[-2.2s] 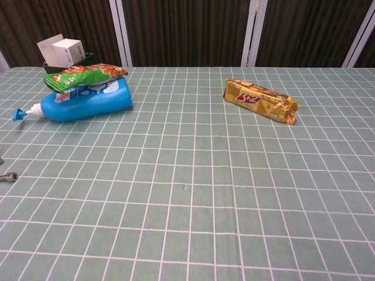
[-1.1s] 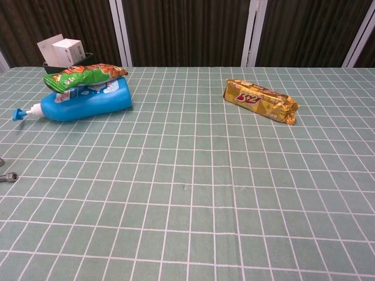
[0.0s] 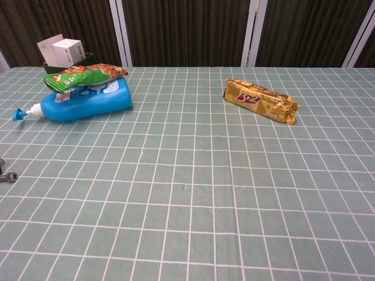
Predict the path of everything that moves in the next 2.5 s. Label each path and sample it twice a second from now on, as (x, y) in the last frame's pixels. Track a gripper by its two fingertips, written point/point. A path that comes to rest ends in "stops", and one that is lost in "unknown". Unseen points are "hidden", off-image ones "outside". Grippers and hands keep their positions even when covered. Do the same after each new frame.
metal socket wrench: (4, 178) (4, 178) (5, 177) (7, 173) (11, 170) (12, 169)
left gripper: (1, 173)/(0, 188) (0, 174)/(0, 187) (0, 172)/(0, 184) (1, 165)/(0, 177) (6, 162)/(1, 173) outside

